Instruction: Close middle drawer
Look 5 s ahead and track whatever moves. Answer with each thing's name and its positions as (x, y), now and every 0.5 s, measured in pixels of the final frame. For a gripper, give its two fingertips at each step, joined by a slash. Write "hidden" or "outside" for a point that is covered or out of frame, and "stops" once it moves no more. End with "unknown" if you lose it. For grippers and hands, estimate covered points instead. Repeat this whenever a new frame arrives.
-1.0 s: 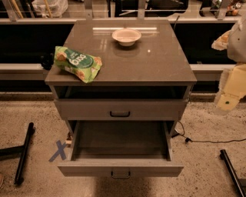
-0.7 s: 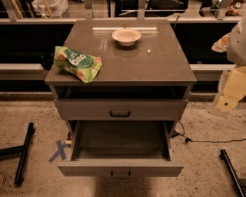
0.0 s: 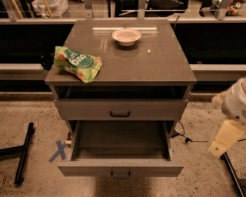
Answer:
gray drawer with black handle: (121, 148) (121, 148) (121, 148) (121, 148) (121, 148) (121, 148) (121, 148) (121, 148) (121, 148) (121, 145) (121, 142)
robot gripper: (211, 157)/(213, 100) (210, 163)/(214, 106) (197, 170)/(205, 118) (178, 177)/(191, 134) (171, 181)/(188, 141) (167, 186)/(184, 151) (164, 194)/(180, 162) (158, 195)/(175, 167) (153, 190)/(168, 166) (153, 180)/(165, 162) (153, 177)/(164, 160)

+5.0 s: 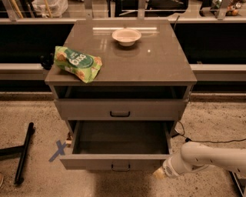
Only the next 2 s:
gray drawer with black handle: (121, 142) (121, 142) (121, 138) (122, 131) (122, 124)
robot gripper: (153, 177)/(164, 160) (154, 172)/(165, 157) (153, 163)/(164, 150) (151, 151)/(161, 140) (148, 139)/(158, 131)

